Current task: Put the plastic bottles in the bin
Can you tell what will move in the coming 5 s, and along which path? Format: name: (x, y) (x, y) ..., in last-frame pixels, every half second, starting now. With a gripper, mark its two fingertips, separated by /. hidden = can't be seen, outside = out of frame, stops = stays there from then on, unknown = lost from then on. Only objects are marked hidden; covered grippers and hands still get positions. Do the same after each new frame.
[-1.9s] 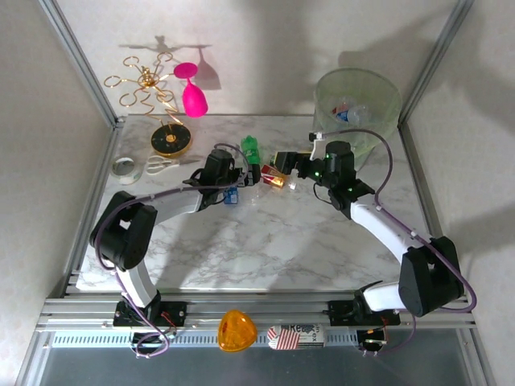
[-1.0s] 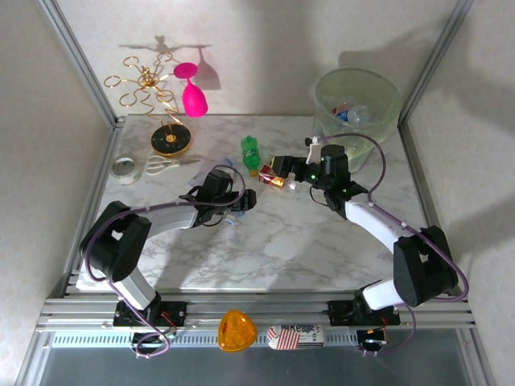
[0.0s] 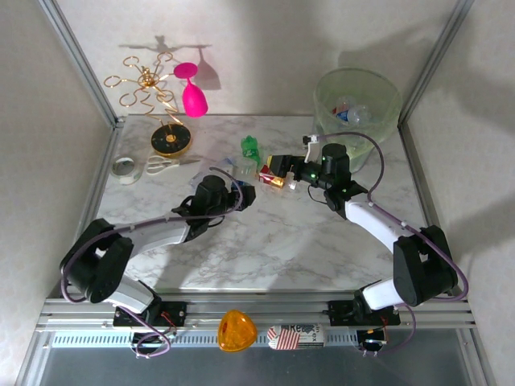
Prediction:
clear bottle with blue label: (241, 178) (253, 175) (260, 176) (266, 166) (300, 116) (339, 87) (342, 95) (334, 106) stops
robot's left gripper: (238, 187)/(252, 188) (254, 183)/(266, 186) (257, 185)/(269, 189) (241, 177)/(264, 184) (197, 174)/(220, 168) (203, 186)/(224, 178) (204, 186)/(224, 177) (198, 182)/(220, 174) (182, 159)/(205, 149) (191, 165)/(214, 158) (198, 176)/(220, 172)
robot's right gripper: (269, 160)/(287, 160) (257, 166)/(269, 164) (255, 170)/(262, 169) (258, 163)/(266, 163) (294, 102)/(306, 102) (361, 63)/(373, 68) (351, 71)/(371, 80) (351, 63)/(377, 70) (279, 114)/(304, 111) (265, 157)/(288, 153) (265, 159)/(288, 155)

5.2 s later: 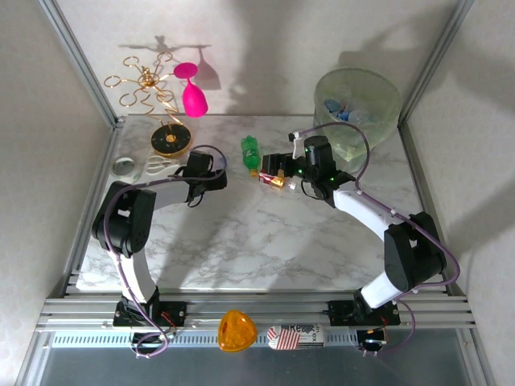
clear bluish unlabelled bottle: (212, 173) (215, 170) (233, 157) (257, 156) (267, 153) (294, 126) (314, 115) (334, 104) (345, 102) stops
robot's left gripper: (199, 180)/(221, 178) (207, 184)/(219, 183) (228, 167)/(238, 168) (257, 174)/(266, 178) (249, 171)/(271, 181) (219, 166)/(243, 168) (200, 179)/(223, 173) (199, 181)/(221, 174) (198, 181)/(220, 174) (194, 180)/(216, 172) (183, 181)/(204, 169)
robot's right gripper: (265, 159)/(288, 156) (264, 159)/(287, 157) (256, 158)/(274, 155) (252, 156)/(263, 152) (254, 156)/(262, 154) (302, 93)/(314, 93) (357, 47)/(372, 52) (346, 64)/(360, 70) (355, 66)/(379, 81) (351, 79)/(378, 89) (277, 149)/(300, 145)

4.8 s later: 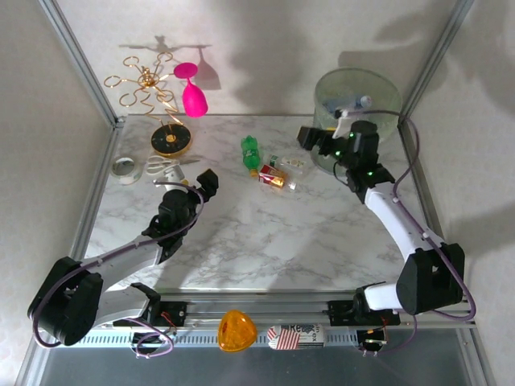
bottle with red and gold label: (277, 179) (277, 179) (277, 179) (272, 183) (269, 182) (270, 156) (308, 103) (335, 106) (361, 110) (378, 112) (378, 113)
robot's left gripper: (187, 180)/(208, 170) (183, 182)/(203, 168) (183, 185)/(201, 171) (183, 185)/(201, 171) (182, 186)/(200, 172) (181, 186)/(199, 173) (181, 186)/(199, 172) (180, 187)/(199, 173) (183, 187)/(203, 174) (191, 181)/(211, 170) (227, 160)/(250, 153)
robot's right gripper: (302, 129)/(325, 130) (258, 171)/(280, 161) (261, 182)/(280, 167) (262, 190)/(275, 176) (263, 188)/(273, 178) (254, 156)/(265, 147) (313, 82)/(329, 80) (376, 60)/(393, 64) (382, 79)/(397, 84) (367, 80)/(396, 91) (337, 79)/(367, 84)

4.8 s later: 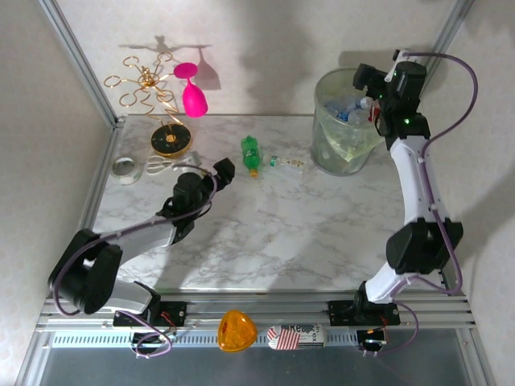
green bottle with yellow cap: (251, 155) (251, 155) (250, 155) (247, 153) (243, 157) (248, 162) (253, 166) (256, 168) (298, 126) (340, 83) (348, 74)
robot's left gripper: (208, 170)/(228, 160) (244, 156)/(269, 151) (247, 160)/(268, 158) (244, 163)/(258, 161) (237, 169)/(248, 167) (239, 172)/(249, 172) (251, 179)/(260, 181) (248, 180)/(266, 185) (218, 169)/(242, 168) (199, 182)/(220, 171) (201, 184)/(221, 172)
robot's right gripper: (365, 69)/(395, 80) (294, 124)/(319, 125) (286, 151)/(309, 152) (287, 153)/(310, 155) (286, 153)/(308, 156) (267, 153)/(285, 153) (247, 160)/(261, 159) (249, 159)/(257, 159) (260, 139)/(271, 137) (338, 59)/(354, 62) (341, 72)/(355, 77)

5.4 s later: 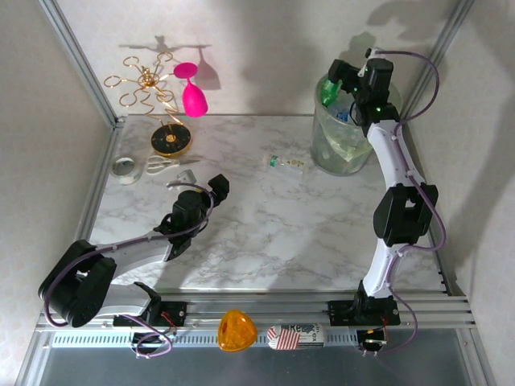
clear bottle with white and green label: (286, 164) (286, 164) (286, 164) (286, 164) (286, 164) (283, 166) (279, 166) (283, 121) (315, 78) (359, 73) (382, 72)
robot's left gripper: (200, 188)/(221, 176) (197, 182)/(218, 171) (196, 180)/(216, 168) (190, 180)/(210, 167) (185, 179)/(206, 165) (184, 180)/(204, 166) (183, 181)/(203, 168) (181, 181)/(201, 167) (178, 185)/(199, 171) (172, 183)/(192, 169) (172, 184)/(192, 170)
robot's right gripper: (338, 65)/(364, 76) (317, 77)/(346, 80) (273, 102)/(297, 98) (255, 134)/(279, 123) (263, 168)/(281, 151) (269, 175)/(286, 157) (274, 177)/(283, 168) (265, 130)/(277, 120) (309, 72)/(326, 67) (351, 72)/(368, 73) (380, 66)/(399, 68)

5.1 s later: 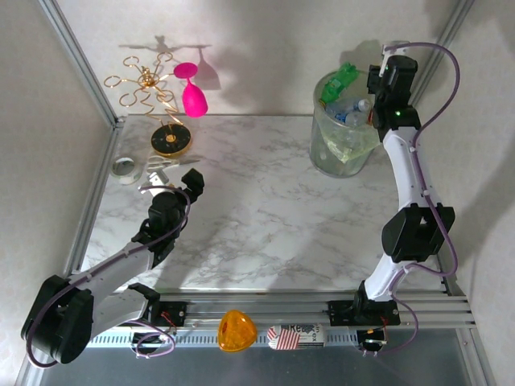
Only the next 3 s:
clear bottle with white and green label: (385, 72) (383, 90) (382, 102) stops
robot's left gripper: (172, 184)/(192, 170) (171, 184)/(191, 169) (172, 185)/(192, 170) (164, 180)/(186, 166) (134, 190)/(160, 173) (125, 207)/(151, 190) (135, 194)/(163, 183)
robot's right gripper: (380, 68)/(399, 69) (373, 88)/(392, 88) (367, 83)/(400, 84) (334, 94)/(368, 93) (319, 173)/(348, 173) (343, 182)/(371, 185) (348, 187)/(375, 192)

